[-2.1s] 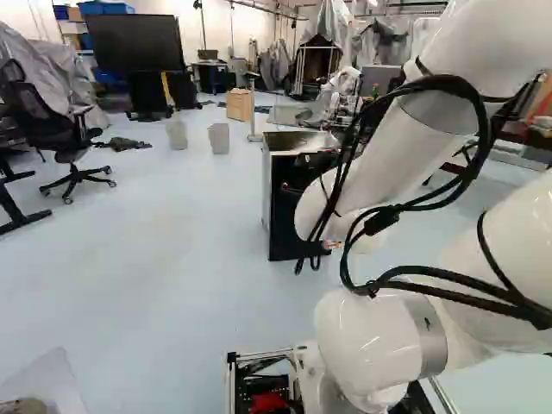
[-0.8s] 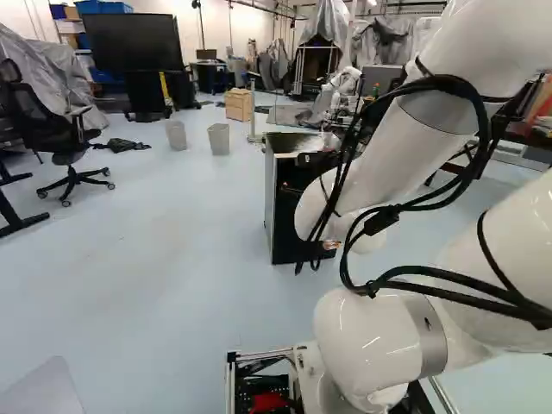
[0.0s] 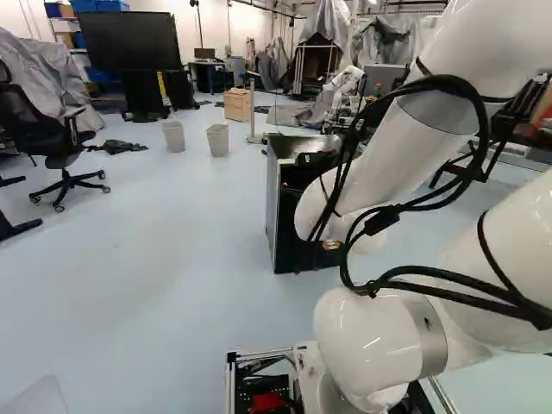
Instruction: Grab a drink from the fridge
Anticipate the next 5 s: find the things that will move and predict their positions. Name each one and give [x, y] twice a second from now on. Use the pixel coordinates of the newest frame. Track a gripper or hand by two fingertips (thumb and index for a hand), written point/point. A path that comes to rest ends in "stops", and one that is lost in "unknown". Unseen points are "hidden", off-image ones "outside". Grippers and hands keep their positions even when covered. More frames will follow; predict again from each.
robot's right gripper: [285, 186]/[323, 184] [285, 186]/[322, 184] [279, 182]/[316, 182] [278, 176]/[315, 180] [277, 171]/[314, 178] [276, 165]/[311, 175] [273, 158]/[307, 171] [267, 161]/[299, 173] [263, 164]/[294, 177] [260, 167]/[289, 180] [261, 170]/[288, 184]

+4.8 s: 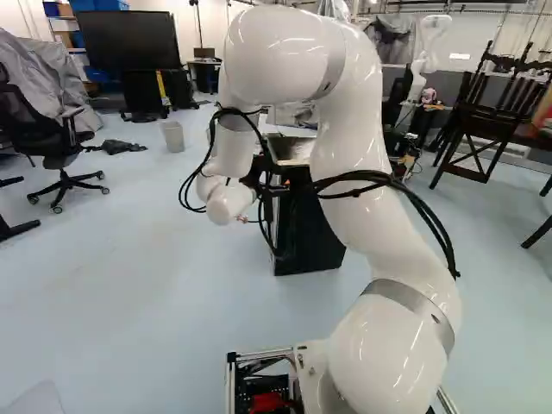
black mini fridge door: [317, 219] [317, 219] [317, 219] [317, 219] [317, 219] [317, 219] [317, 219] [317, 219] [318, 222] [320, 226] [322, 230]
robot's right gripper: [259, 168]/[287, 182] [264, 172]/[290, 187] [266, 169]/[291, 185] [271, 169]/[296, 185] [271, 169]/[296, 183] [271, 171]/[297, 182] [274, 170]/[299, 181] [277, 169]/[302, 181] [281, 169]/[305, 181] [285, 170]/[310, 182] [290, 176]/[317, 187]

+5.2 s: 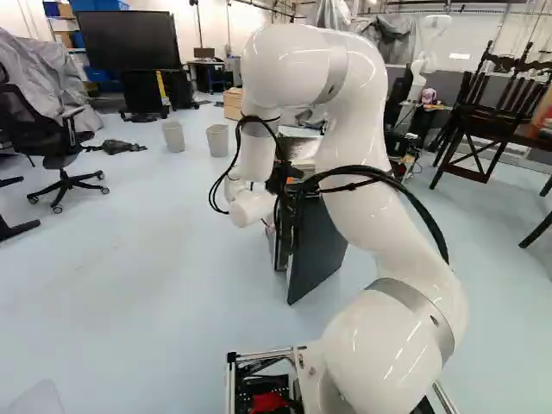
black mini fridge door: [323, 232] [325, 233] [327, 235] [333, 239] [342, 243] [351, 246] [359, 248] [370, 248] [380, 247] [390, 246] [397, 242]
robot's right gripper: [292, 179]/[320, 190] [298, 187]/[328, 196] [305, 195]/[338, 203] [318, 203]/[356, 211] [334, 212]/[375, 220] [354, 215]/[395, 227] [375, 218]/[416, 235] [396, 220]/[435, 242] [414, 219]/[449, 245] [431, 218]/[461, 245] [447, 216]/[472, 244]

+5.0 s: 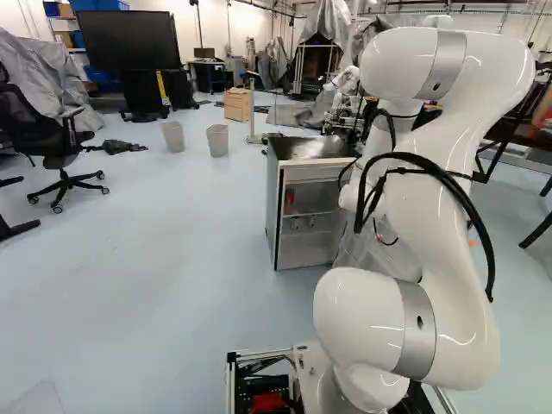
hand on the left: outside outside outside outside outside outside outside [0, 371]/[7, 376] [0, 392]/[3, 398] outside outside
hand on the right: outside outside outside outside outside outside outside [41, 411]/[39, 388] [43, 412]/[40, 405] outside outside
robot's right gripper: [447, 216]/[472, 244] [450, 217]/[475, 246] [433, 213]/[468, 238] [406, 207]/[448, 226] [381, 202]/[424, 214] [359, 194]/[399, 202] [339, 190]/[377, 193] [324, 188]/[359, 187] [311, 186]/[344, 181] [303, 185]/[333, 178] [302, 191]/[330, 183]

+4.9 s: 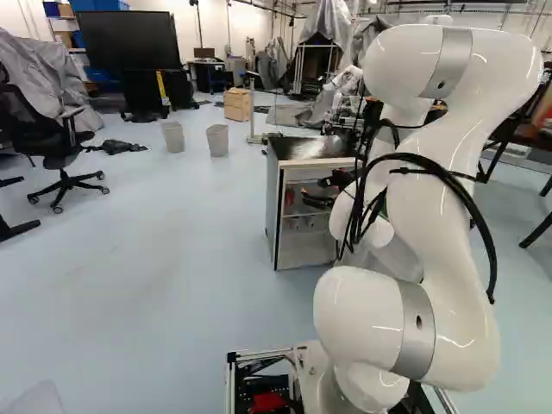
robot's right gripper: [302, 189]/[331, 182] [301, 196]/[329, 189] [299, 204]/[325, 196] [297, 210]/[321, 203] [294, 216]/[318, 208] [293, 216]/[315, 208] [292, 214]/[314, 205] [293, 211]/[315, 203] [290, 207]/[312, 199] [290, 205]/[311, 197] [288, 204]/[309, 195]

